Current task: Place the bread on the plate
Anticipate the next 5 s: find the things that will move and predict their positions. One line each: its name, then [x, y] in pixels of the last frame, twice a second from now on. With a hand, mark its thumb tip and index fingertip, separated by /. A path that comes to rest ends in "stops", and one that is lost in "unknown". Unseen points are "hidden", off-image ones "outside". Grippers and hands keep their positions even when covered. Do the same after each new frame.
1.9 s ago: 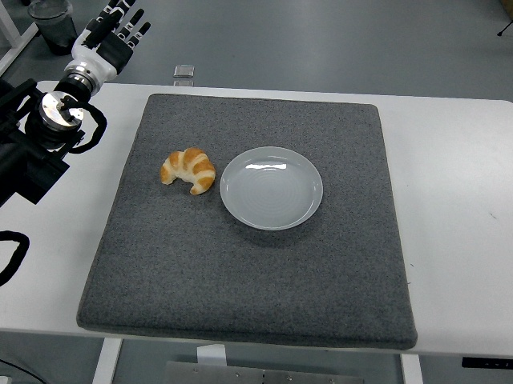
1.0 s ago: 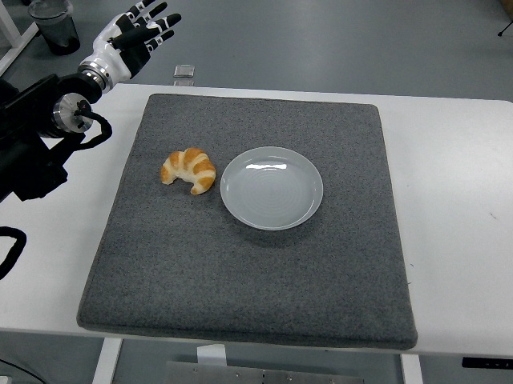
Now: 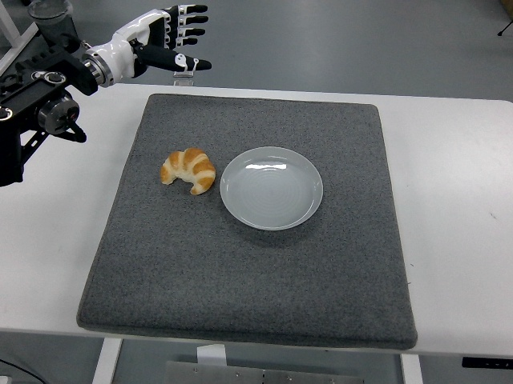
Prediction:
croissant bread: [189, 169] [189, 169] [189, 169] [189, 169] [189, 169] [189, 169] [189, 169] [190, 168] [191, 165] [191, 163] [201, 119]
black and white robot hand: [211, 66]/[208, 8] [195, 119]/[208, 62] [180, 153]/[203, 98] [176, 174]/[207, 123] [189, 184]/[218, 135] [184, 187]/[215, 139] [190, 188]/[223, 144] [192, 185]/[221, 152] [194, 181]/[216, 160] [194, 179]/[215, 160] [203, 136]/[226, 117]

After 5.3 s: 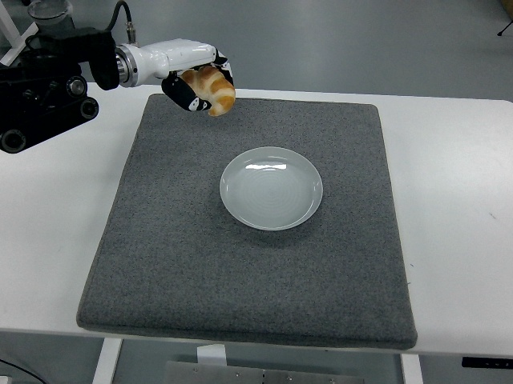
croissant bread: [208, 89] [238, 53] [273, 90] [293, 139] [276, 173] [266, 185] stops
black and white robot hand: [210, 106]/[233, 86] [240, 74]/[268, 52] [274, 109]/[303, 91] [292, 156]/[322, 141] [274, 186]/[301, 174] [265, 197]/[290, 186] [263, 200]/[288, 188] [260, 204]/[297, 181] [262, 201]/[314, 162] [286, 168]/[334, 116] [298, 79]/[314, 17]

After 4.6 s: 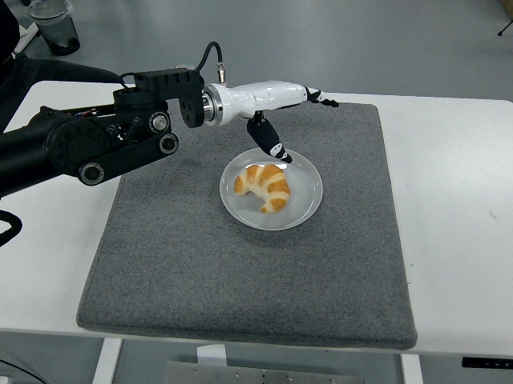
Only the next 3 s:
black and white robot hand: [291, 161]/[338, 105] [299, 65]/[309, 2] outside outside [90, 0]/[87, 0] [99, 2]/[96, 0] [86, 12]/[80, 0]

